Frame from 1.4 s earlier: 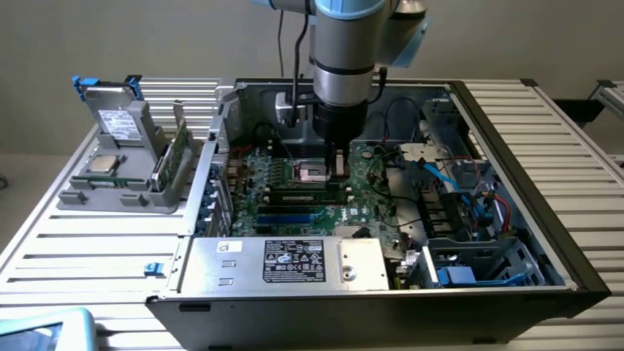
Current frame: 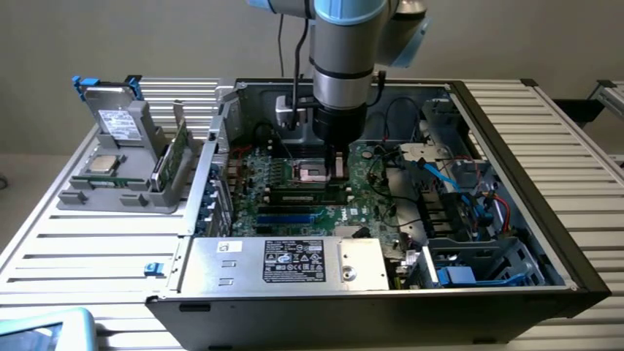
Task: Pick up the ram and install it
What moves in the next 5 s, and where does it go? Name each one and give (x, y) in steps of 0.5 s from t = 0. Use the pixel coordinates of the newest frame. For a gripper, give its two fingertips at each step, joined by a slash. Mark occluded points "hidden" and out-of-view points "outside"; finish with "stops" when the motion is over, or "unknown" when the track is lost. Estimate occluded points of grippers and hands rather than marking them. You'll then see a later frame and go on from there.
gripper: (332, 190)/(332, 190) (331, 191)/(332, 191) (327, 186)/(327, 186) (316, 186)/(316, 186) (308, 187)/(308, 187) (305, 189)/(305, 189) (305, 190)/(305, 190) (304, 191)/(304, 191) (305, 191)/(305, 191) (305, 191)/(305, 191) (305, 184)/(305, 184)

